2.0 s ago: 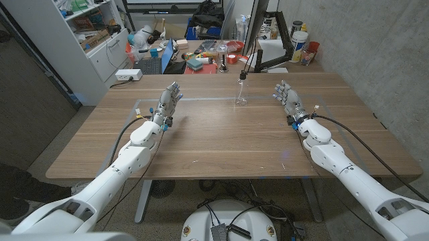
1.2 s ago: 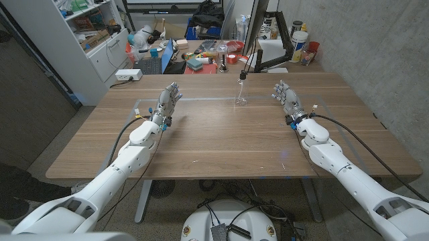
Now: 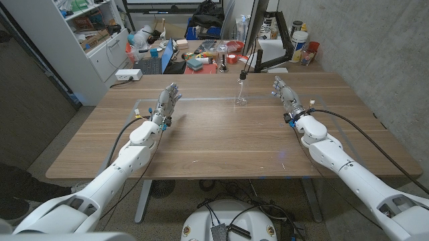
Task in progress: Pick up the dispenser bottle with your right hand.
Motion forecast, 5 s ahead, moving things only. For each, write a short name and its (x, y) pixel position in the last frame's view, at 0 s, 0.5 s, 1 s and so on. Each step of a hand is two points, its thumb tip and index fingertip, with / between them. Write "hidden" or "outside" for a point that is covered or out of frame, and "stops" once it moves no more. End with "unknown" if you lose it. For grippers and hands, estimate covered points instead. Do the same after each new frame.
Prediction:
right robot hand: (274, 82)/(277, 76) (273, 80)/(273, 76) (271, 79)/(269, 76) (266, 77)/(265, 75) (260, 76)/(262, 74) (255, 75)/(262, 74) (251, 75)/(262, 73) (246, 76)/(259, 73) (243, 78)/(258, 73) (241, 79)/(256, 73) (239, 80)/(255, 74)

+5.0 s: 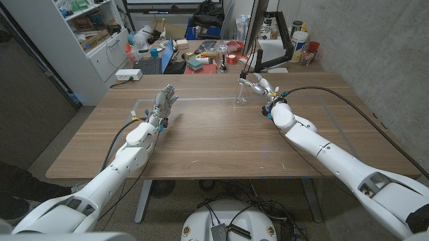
right robot hand: (239, 80)/(255, 74) (238, 80)/(253, 74) (236, 82)/(251, 74) (235, 83)/(250, 75) (233, 84)/(249, 75) (232, 85)/(247, 75) (231, 85)/(246, 75) (230, 86)/(245, 76) (229, 89)/(244, 77) stops

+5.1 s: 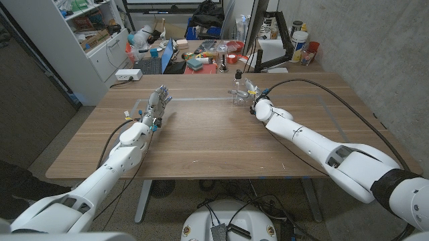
clear dispenser bottle with black pump: (238, 89) (237, 89) (236, 89) (235, 89) (236, 89) (236, 88) (237, 85) (237, 82) (237, 79) (237, 77) (237, 75)
right robot hand: (228, 92)/(243, 78) (227, 88)/(240, 76) (227, 88)/(237, 77) (226, 88)/(234, 79) (226, 88)/(233, 80) (227, 85)/(233, 78) (227, 82)/(233, 76) (227, 80)/(233, 74) (226, 79)/(233, 71) (226, 76)/(233, 68) (226, 74)/(233, 66)

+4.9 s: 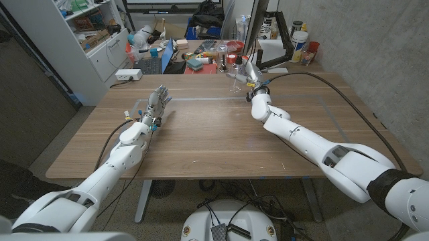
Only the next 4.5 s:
clear dispenser bottle with black pump: (237, 76) (237, 73) (237, 70) (237, 67) (237, 65) (237, 62) (238, 60) (239, 57) (240, 55) (241, 53)
right robot hand: (226, 74)/(233, 66) (227, 72)/(233, 64) (227, 70)/(233, 61) (227, 66)/(233, 58) (227, 64)/(233, 54) (229, 61)/(234, 52) (230, 59)/(234, 50) (232, 57)/(235, 47) (232, 56)/(236, 45) (233, 54)/(237, 43)

